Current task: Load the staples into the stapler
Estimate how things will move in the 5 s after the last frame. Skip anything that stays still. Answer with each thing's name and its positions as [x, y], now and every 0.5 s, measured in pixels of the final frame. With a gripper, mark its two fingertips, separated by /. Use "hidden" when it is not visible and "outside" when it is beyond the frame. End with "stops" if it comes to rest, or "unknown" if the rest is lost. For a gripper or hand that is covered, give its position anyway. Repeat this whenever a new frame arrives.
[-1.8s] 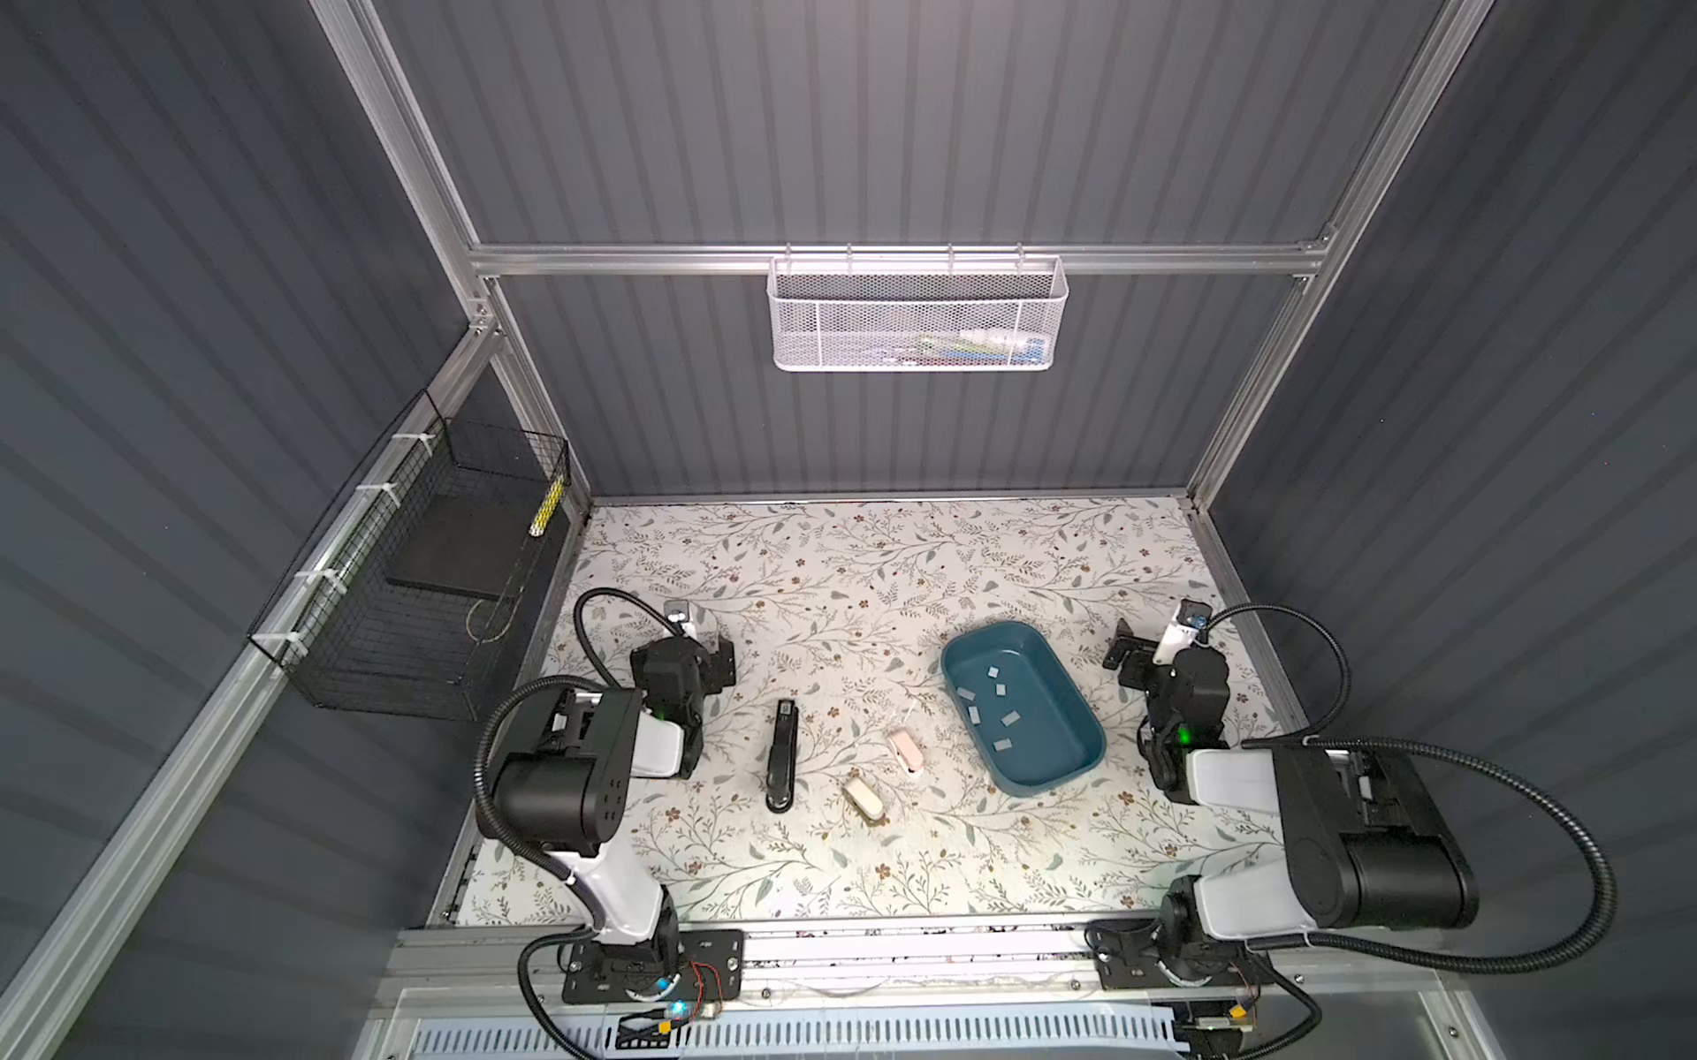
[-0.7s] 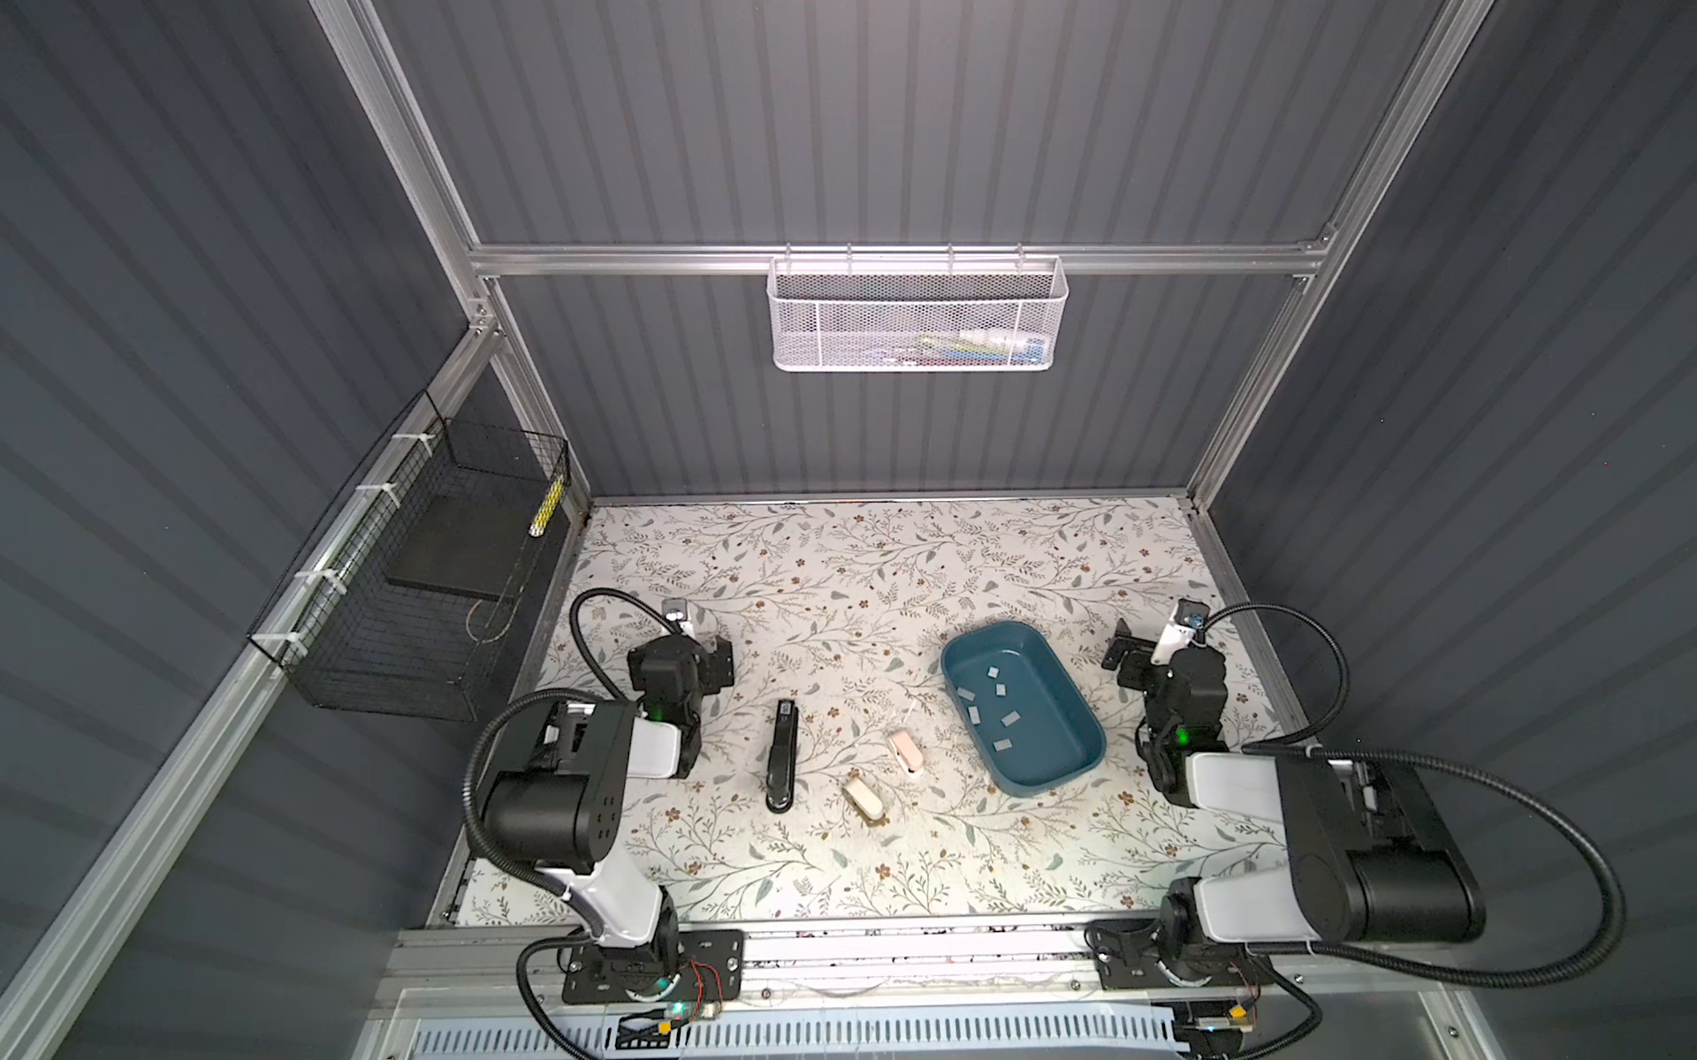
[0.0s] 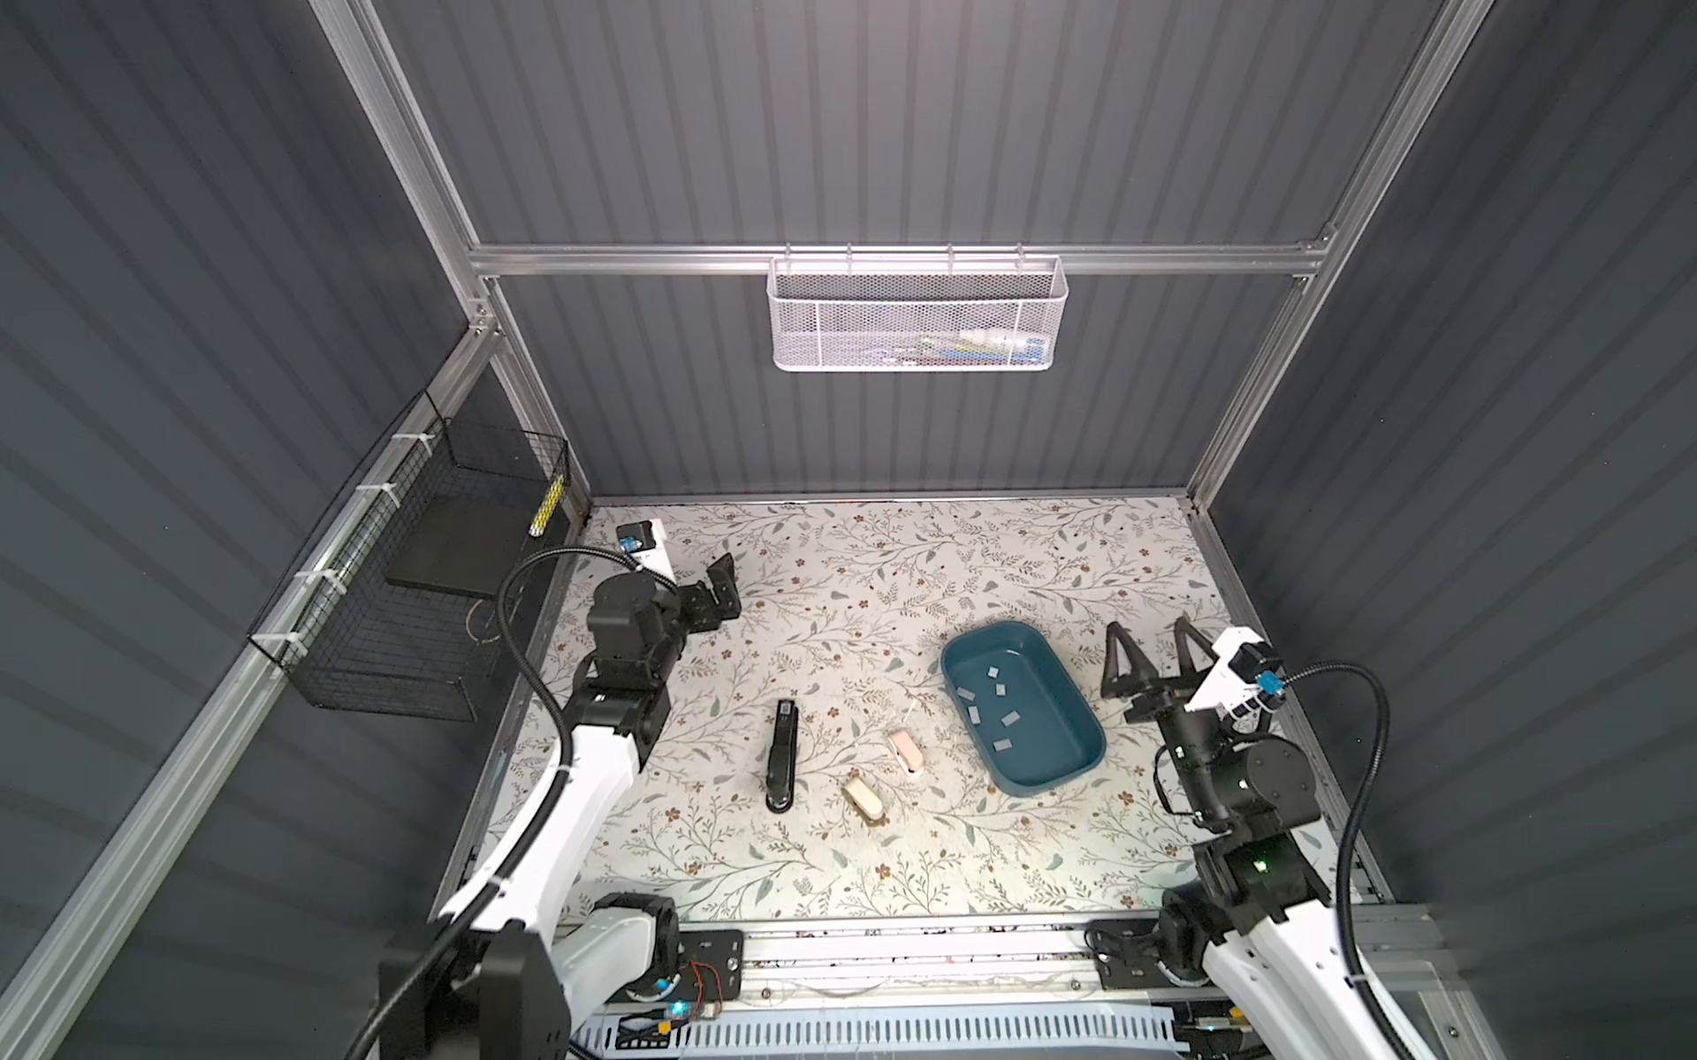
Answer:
robot's left gripper: [661, 569]/[729, 558] [636, 509]/[707, 493] [750, 443]/[792, 490] [879, 674]/[869, 712] [911, 729]/[893, 761] [926, 738]/[905, 773] [921, 746]/[906, 771] [918, 752]/[908, 767] [928, 720]/[922, 735] [927, 649]/[928, 667] [950, 684]/[949, 702]
robot's right gripper: [1113, 623]/[1175, 621] [1099, 636]/[1161, 647] [1118, 657]/[1180, 680] [1111, 656]/[1172, 678] [1105, 654]/[1165, 674] [1102, 654]/[1162, 673] [1103, 652]/[1163, 671] [1104, 651]/[1164, 670] [1114, 654]/[1172, 677] [1069, 649]/[1109, 660] [991, 681]/[1012, 683]

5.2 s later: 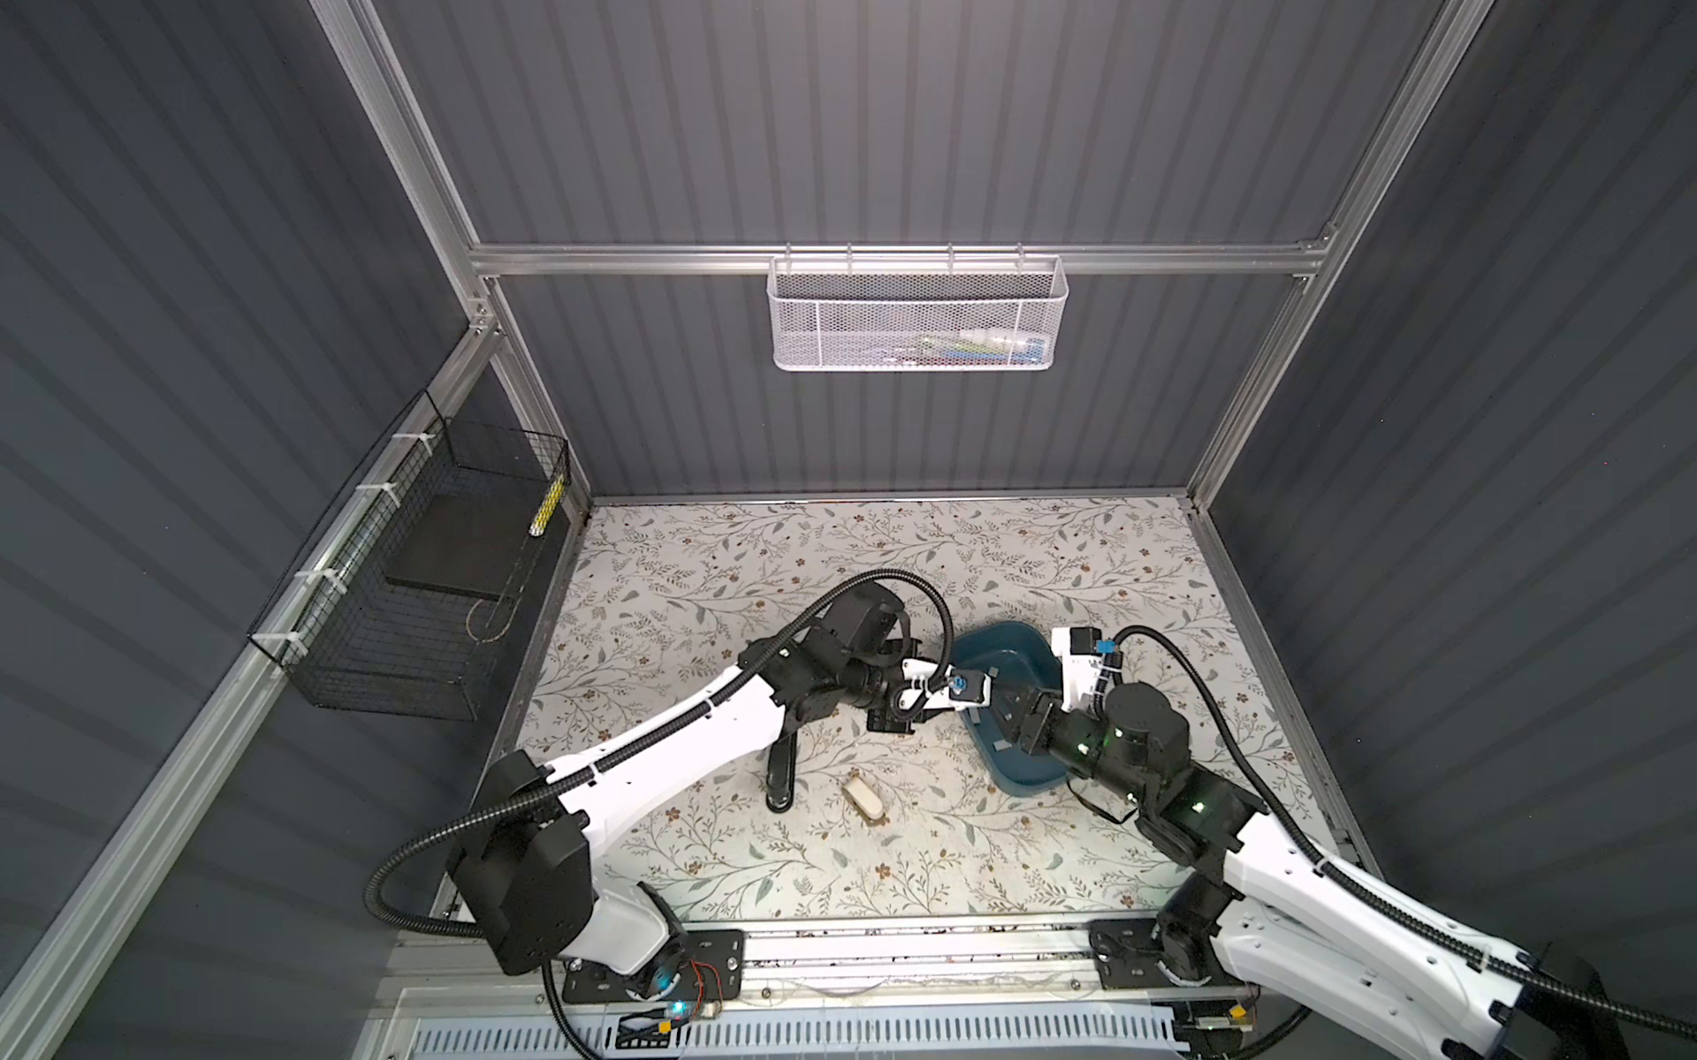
robot's right gripper: [978, 686]/[997, 688] [958, 690]/[971, 691] [965, 690]/[967, 691] [955, 694]/[964, 695] [1000, 676]/[1013, 674] [957, 687]/[964, 684] [941, 691]/[947, 689] [922, 695]/[929, 691] [968, 691]/[989, 682] [959, 723]/[991, 683] [933, 753]/[956, 704]

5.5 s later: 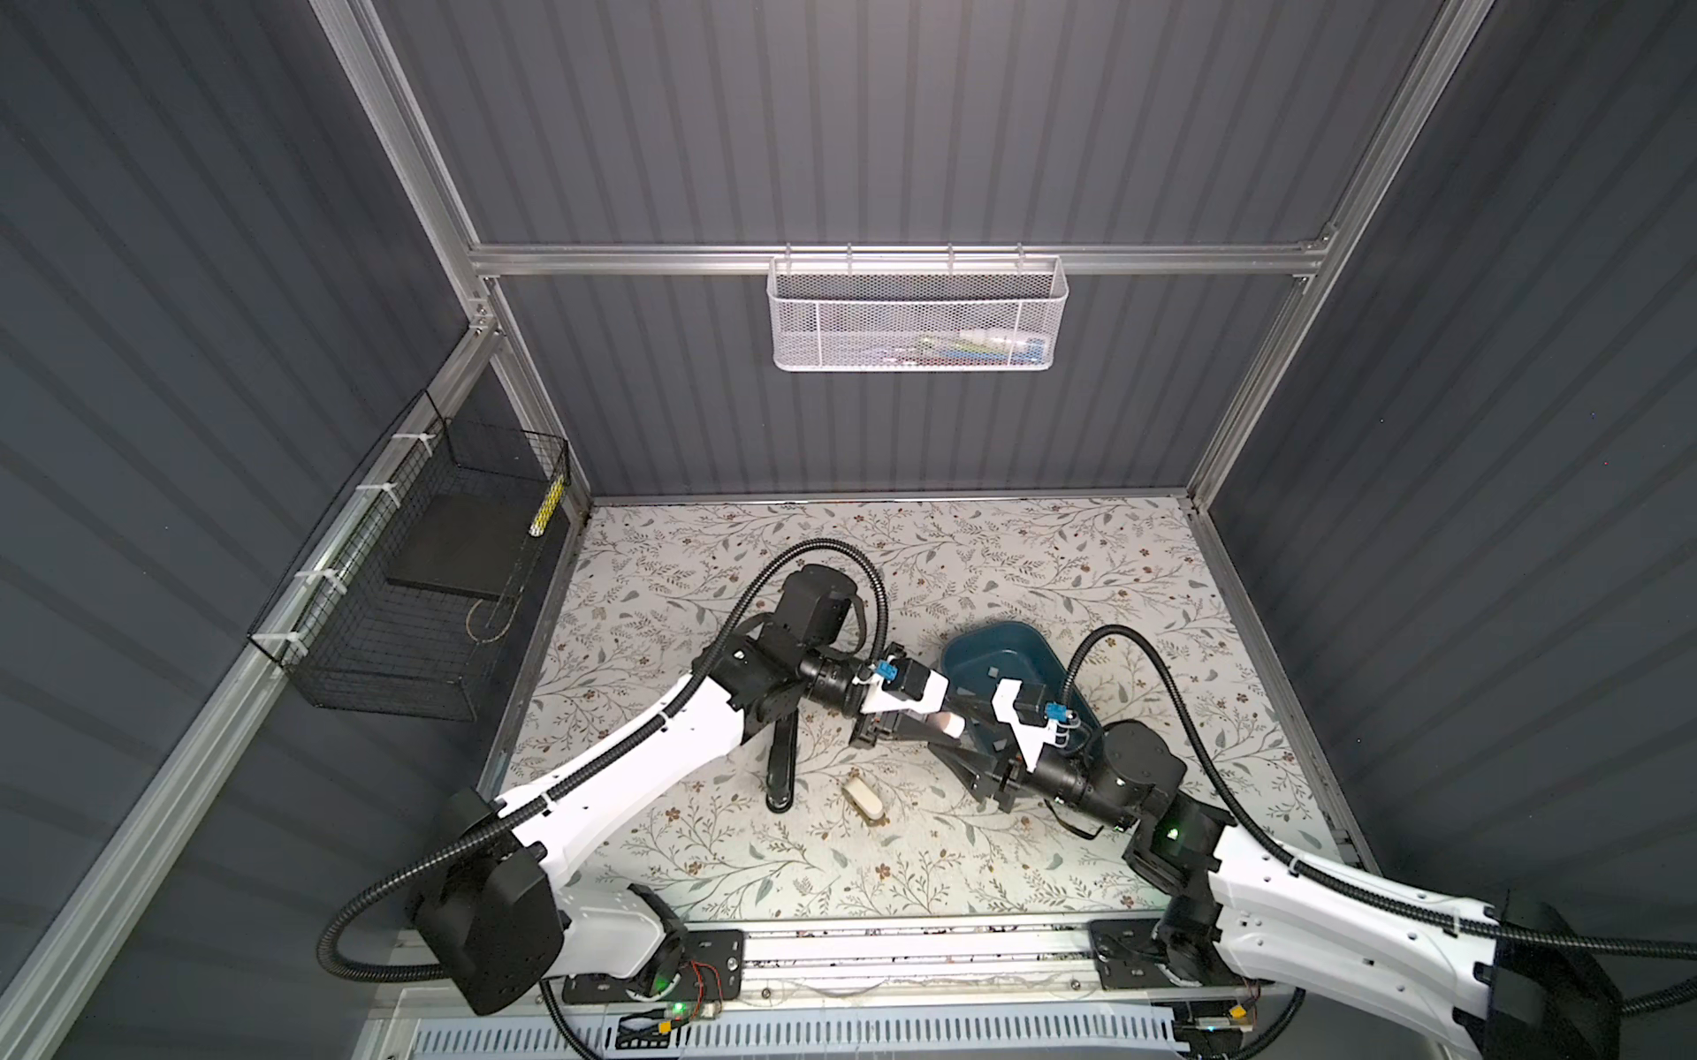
robot's left gripper: [963, 718]/[957, 738] [963, 716]/[957, 737] [964, 713]/[958, 735] [968, 684]/[959, 730] [931, 627]/[933, 677] [903, 617]/[907, 661] [895, 655]/[890, 700] [892, 666]/[884, 714] [908, 727]/[887, 765] [889, 790]/[863, 821] [886, 791]/[861, 820]
robot's right gripper: [929, 743]/[949, 701] [928, 733]/[936, 712] [930, 732]/[938, 713] [931, 718]/[940, 704] [932, 701]/[944, 693] [919, 721]/[932, 715] [899, 726]/[913, 720] [891, 725]/[920, 714] [930, 674]/[970, 662] [1069, 669]/[1117, 675] [1061, 662]/[1106, 667]

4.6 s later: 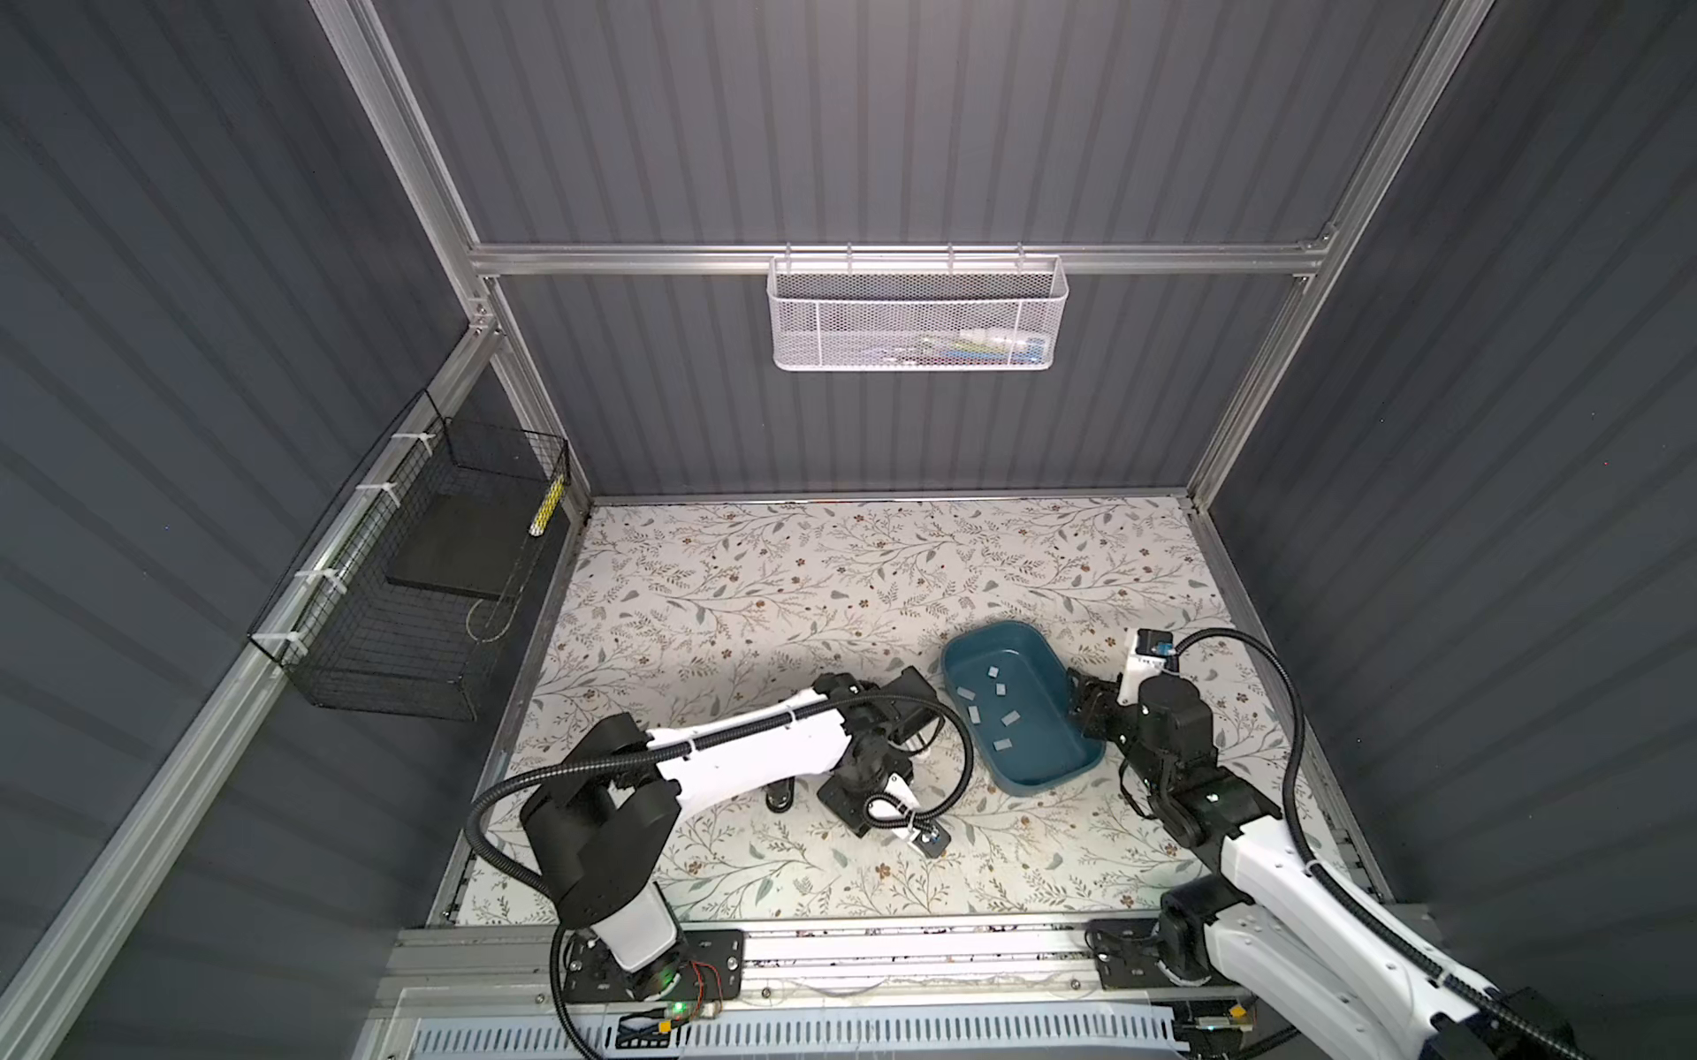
robot's left gripper: [887, 796]/[860, 826] [883, 795]/[859, 822] [878, 801]/[867, 813] [893, 750]/[883, 765] [914, 692]/[910, 710] [923, 702]/[919, 721] [923, 706]/[919, 725] [917, 696]/[913, 715] [911, 689]/[908, 708] stops
robot's right gripper: [1070, 672]/[1116, 678] [1061, 661]/[1105, 666] [1058, 663]/[1102, 667] [1046, 663]/[1083, 665] [954, 697]/[976, 688] [932, 694]/[950, 687] [924, 693]/[942, 688] [924, 695]/[940, 690] [917, 698]/[929, 694] [909, 706]/[920, 703] [917, 708]/[938, 702]

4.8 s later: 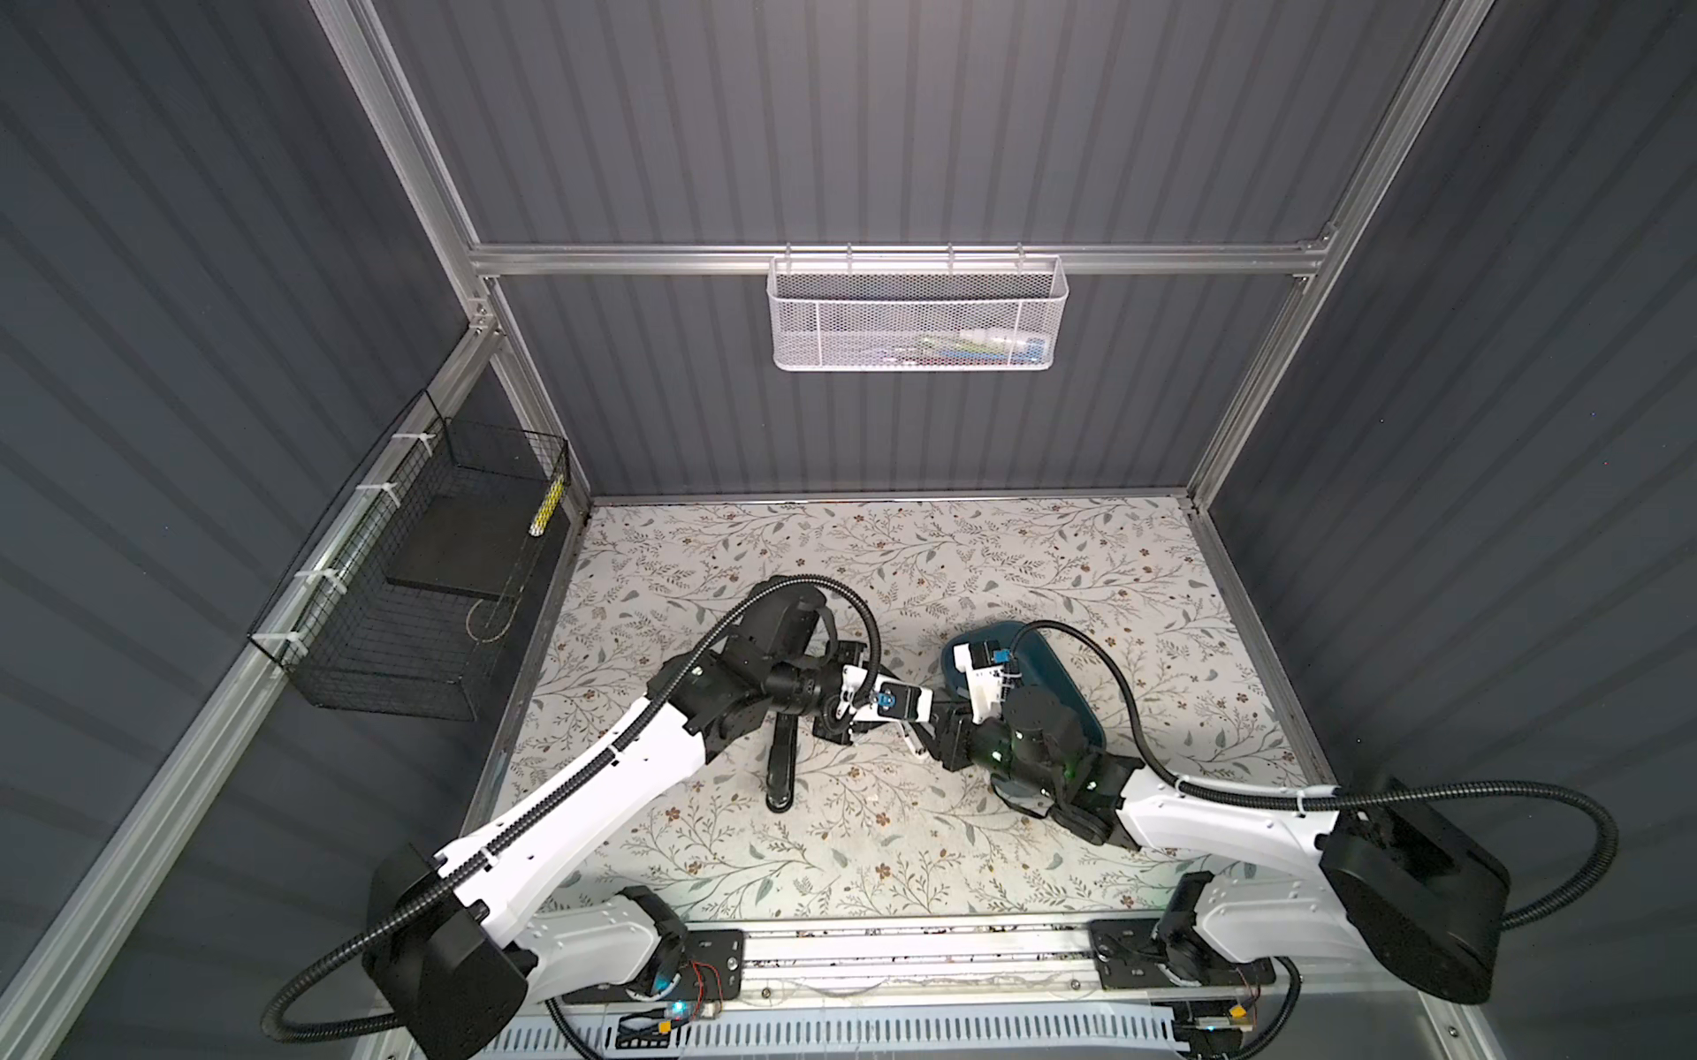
small beige stapler: hidden [907, 692] [904, 737] [896, 739] [896, 733] [894, 723] hidden hidden hidden [883, 747] [883, 747]
robot's left gripper: [913, 690]/[910, 710] [912, 683]/[910, 703] [921, 725]/[915, 745] [921, 739]/[913, 758] [913, 724]/[905, 749] [821, 618]/[823, 647] [779, 650]/[766, 679] [746, 734]/[722, 755] [762, 740]/[732, 760] [783, 755]/[747, 774] [788, 767]/[760, 779]
robot's right gripper: [905, 711]/[919, 708] [929, 729]/[955, 706] [901, 782]/[923, 730] [887, 755]/[898, 731] [879, 747]/[889, 728] [877, 743]/[891, 729] [864, 759]/[878, 748] [870, 755]/[888, 742] [867, 757]/[890, 741] [879, 752]/[902, 735] [881, 755]/[904, 739]

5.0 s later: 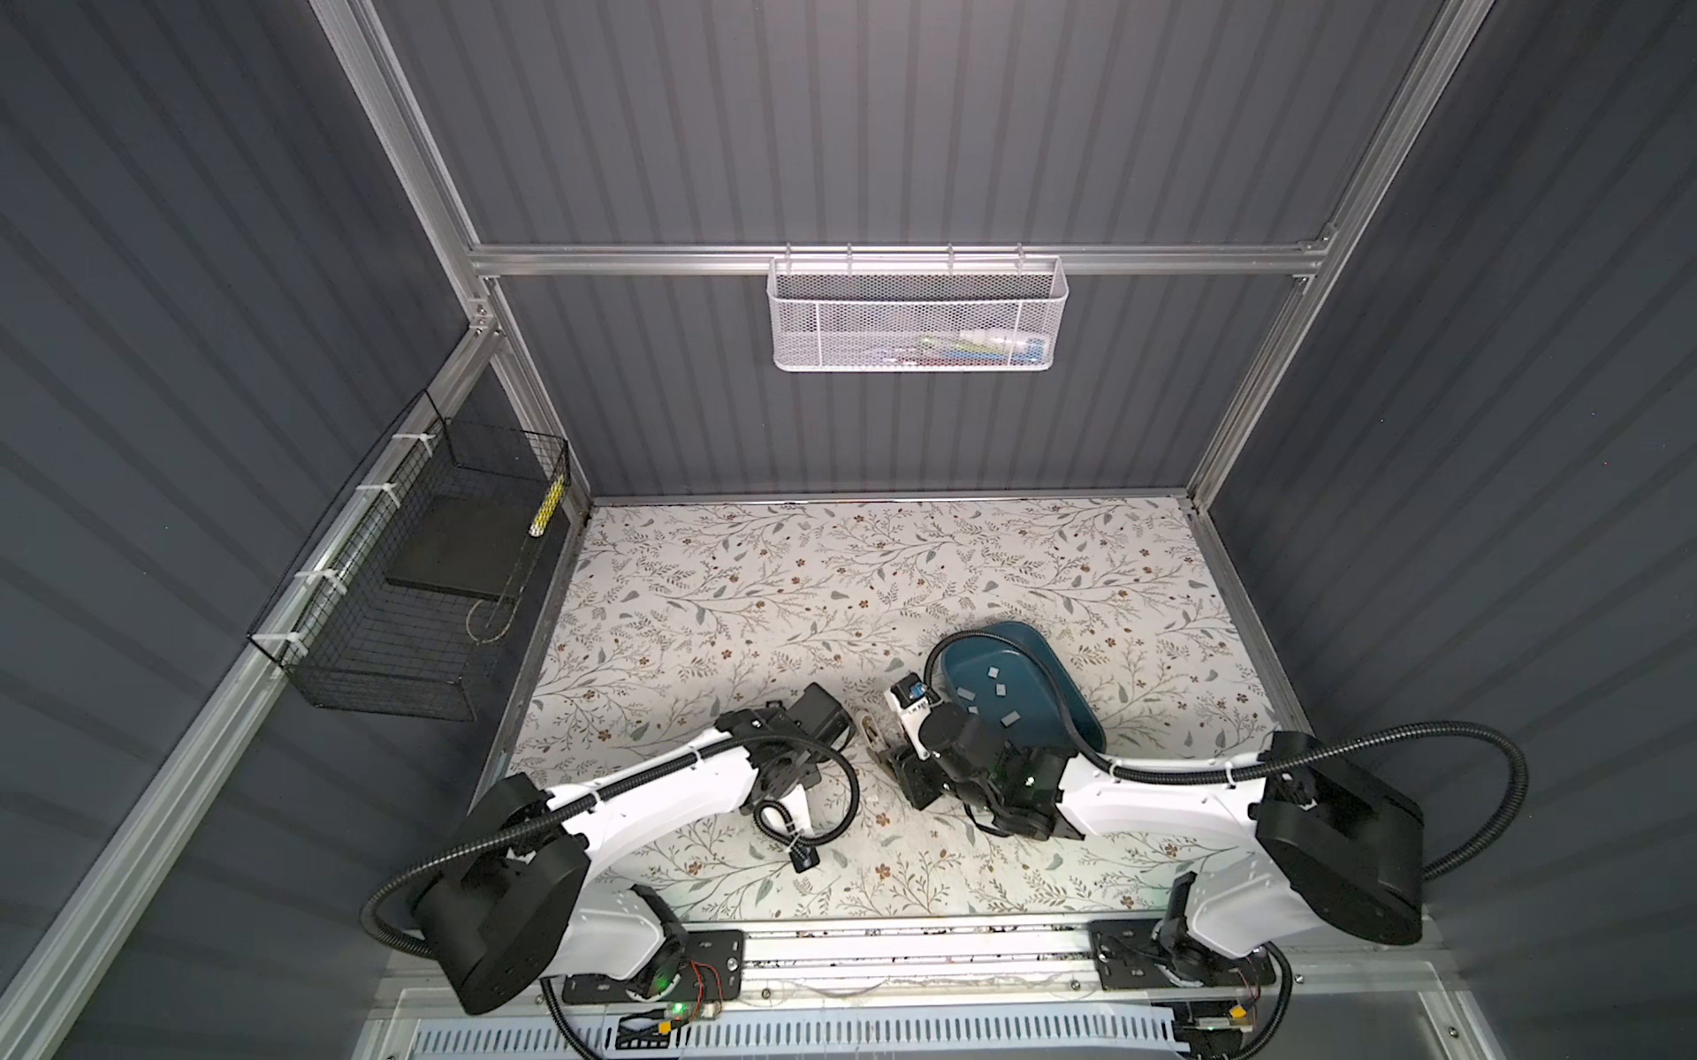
long black stapler: hidden hidden hidden [864, 710] [868, 710] [870, 708] [859, 694] [817, 665] [819, 668] [819, 665] [848, 665]
robot's left gripper: [788, 768]/[761, 780] [812, 766]/[795, 777] [870, 720]/[859, 738] [889, 705]/[881, 725] [893, 708]/[885, 728] [878, 703]/[870, 724] [854, 700]/[848, 723] [834, 664]/[832, 689] stops
robot's right gripper: [882, 755]/[905, 739] [888, 754]/[910, 739] [924, 751]/[942, 739] [917, 751]/[934, 737] [901, 738]/[913, 730] [886, 727]/[892, 724] [890, 722]/[895, 720] [893, 734]/[909, 728] [892, 722]/[902, 708] [841, 701]/[852, 691] [880, 690]/[892, 684]

